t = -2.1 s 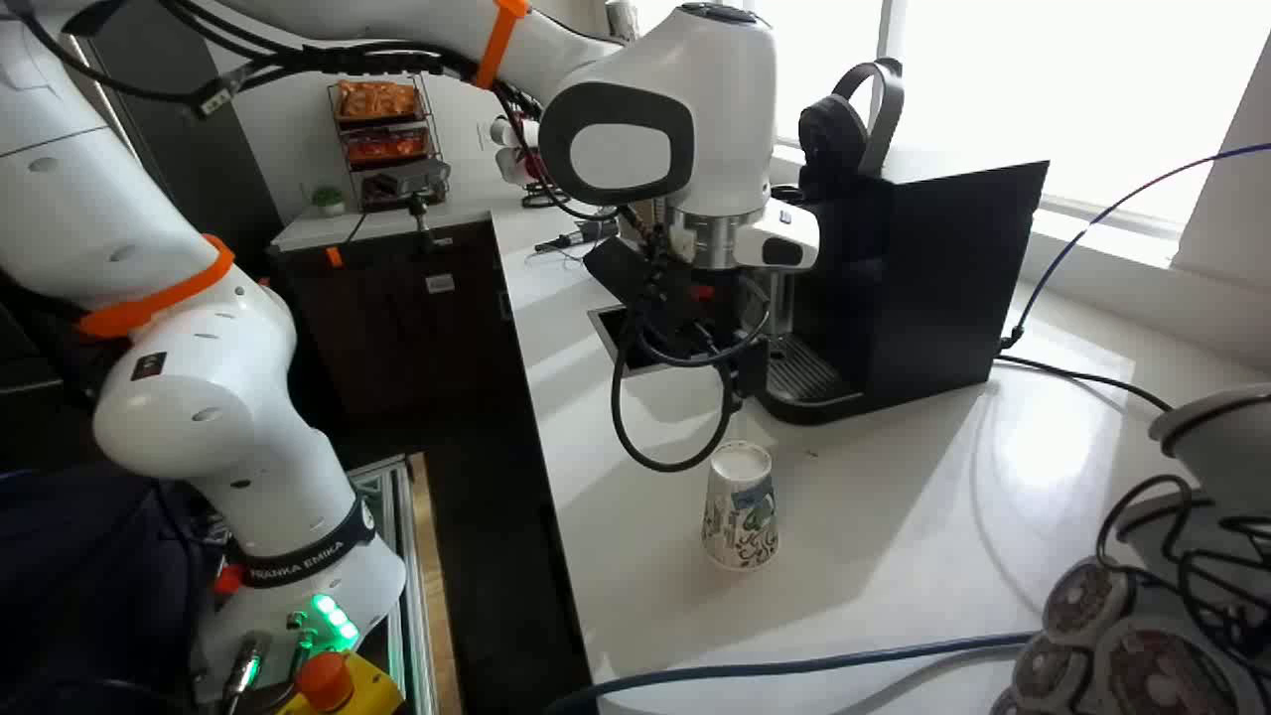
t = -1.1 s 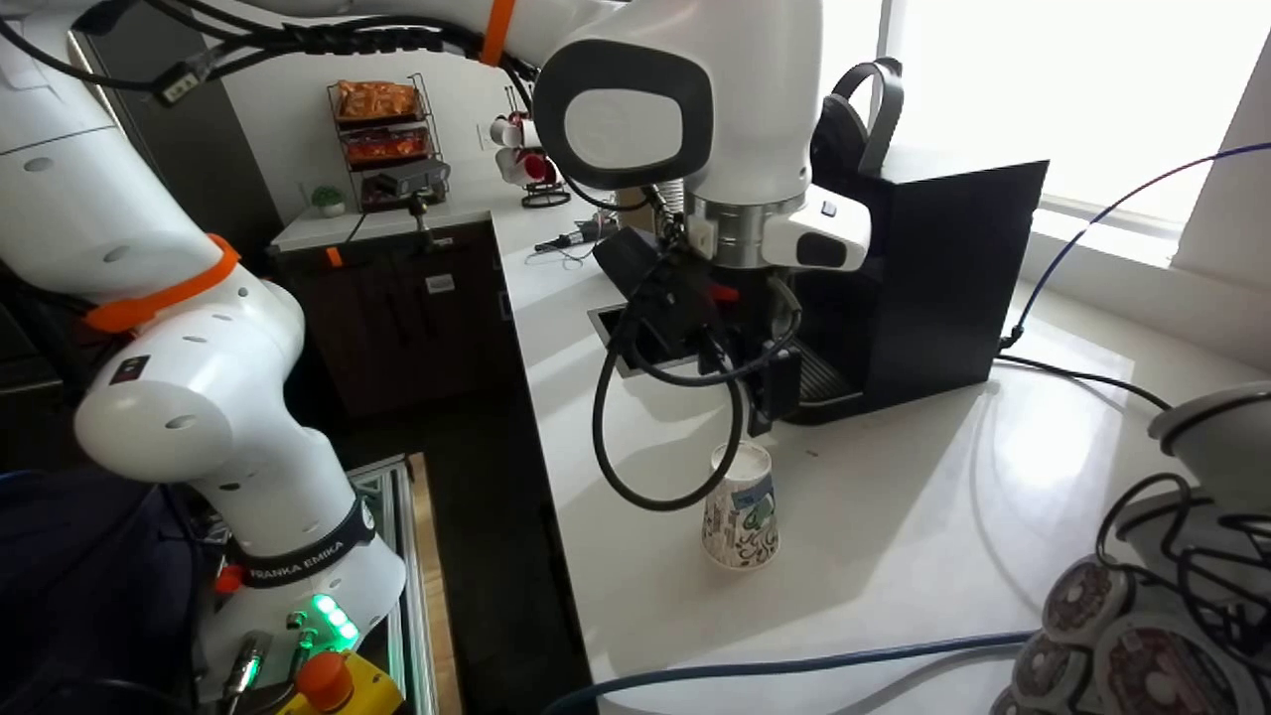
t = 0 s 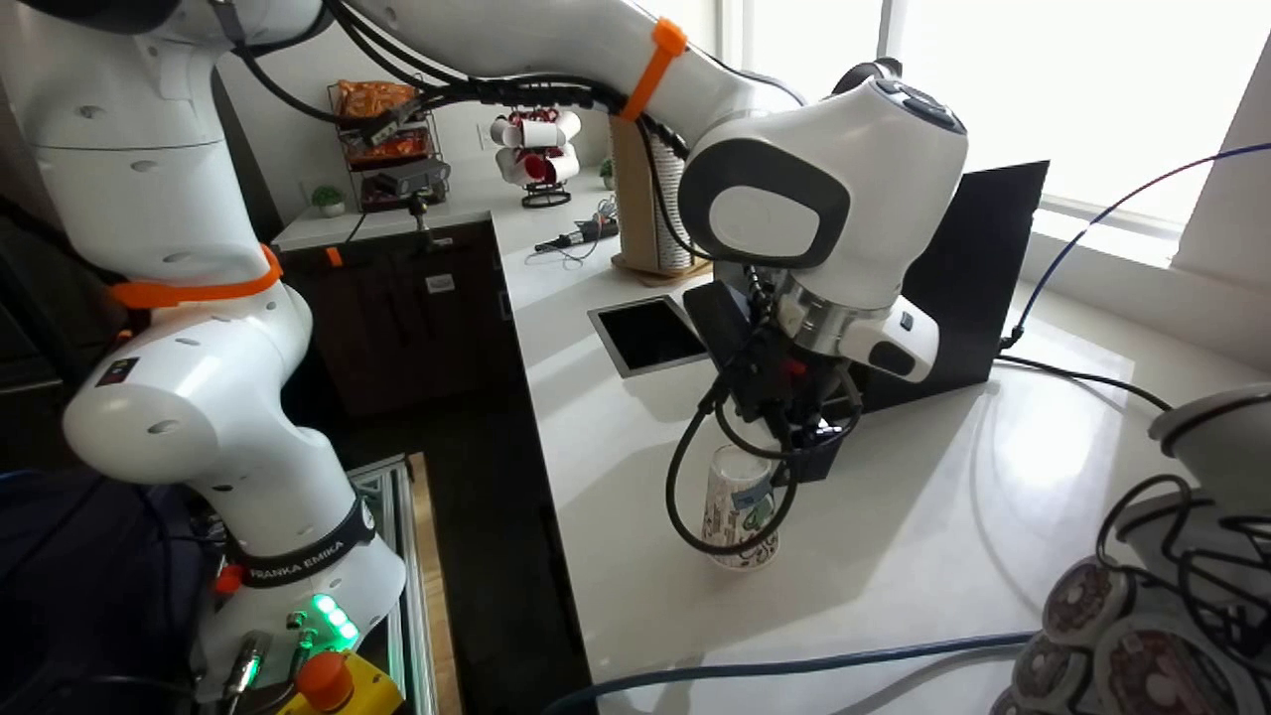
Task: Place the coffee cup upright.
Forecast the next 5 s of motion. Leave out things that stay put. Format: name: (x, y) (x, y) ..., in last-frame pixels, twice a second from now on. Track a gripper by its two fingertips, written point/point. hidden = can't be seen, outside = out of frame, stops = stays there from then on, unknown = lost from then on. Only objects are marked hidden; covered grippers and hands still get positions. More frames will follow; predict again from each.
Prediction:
patterned paper coffee cup: (741, 508) (731, 506) (731, 506) (731, 506) (735, 510) (755, 461) (806, 423) (827, 453) (817, 464) (798, 478) (785, 494)
gripper: (777, 484)/(742, 419) (746, 492)/(717, 425) (742, 491)/(711, 425) (736, 499)/(708, 435) (729, 501)/(711, 455) (747, 443)/(719, 413) (788, 402)/(755, 389) (795, 429)/(769, 421) (788, 444)/(764, 434) (757, 424)/(720, 399) (752, 372)/(713, 327)

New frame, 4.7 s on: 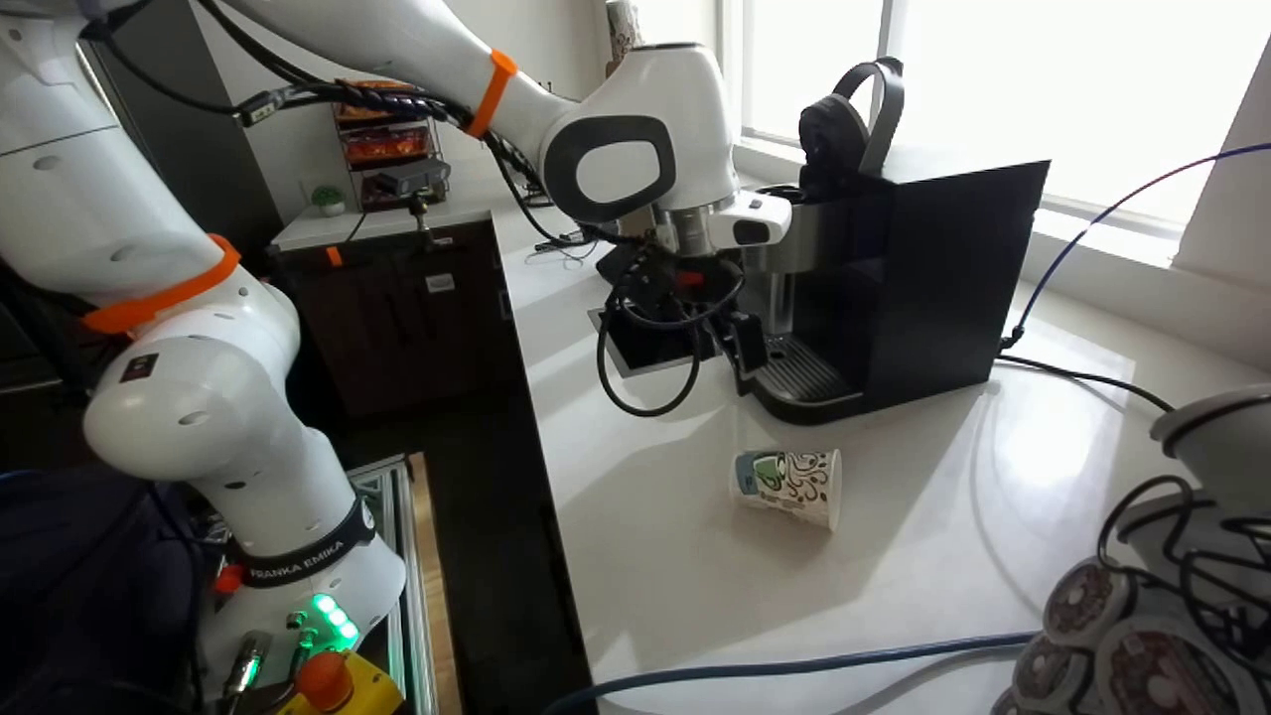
patterned paper coffee cup: (788, 485) (781, 503) (775, 520) (769, 532) (770, 526) (773, 523) (775, 520) (775, 520) (775, 520) (780, 495) (776, 447)
gripper: (746, 391)/(708, 360) (739, 398)/(691, 338) (723, 451)/(660, 369) (710, 503)/(642, 415) (730, 572)/(653, 477) (785, 543)/(695, 469) (849, 466)/(766, 423) (847, 515)/(773, 469) (814, 512)/(780, 489) (788, 471)/(784, 468) (767, 418)/(763, 416)

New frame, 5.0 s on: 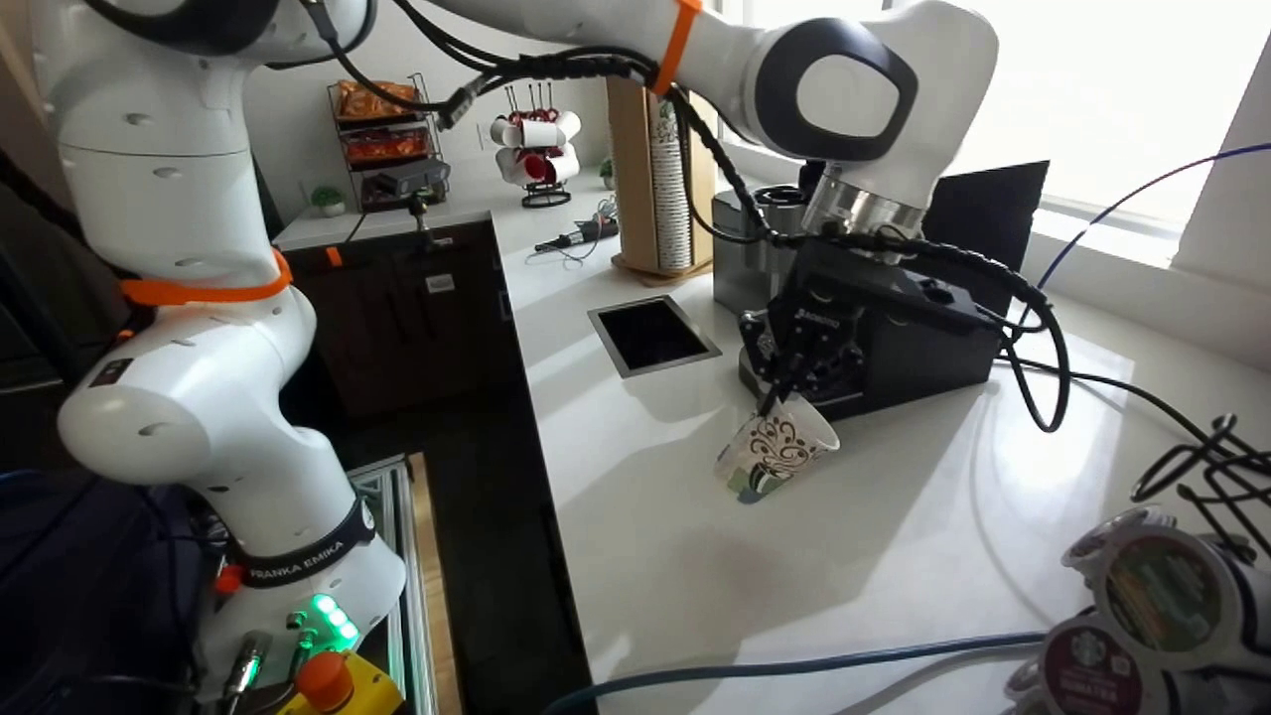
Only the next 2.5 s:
patterned paper coffee cup: (776, 447) (833, 420) (882, 404) (890, 421) (882, 444) (878, 457)
gripper: (767, 418)/(763, 416) (803, 401)/(799, 401) (856, 379)/(852, 381) (851, 411)/(847, 412) (836, 438)/(823, 440) (866, 422)/(804, 434)

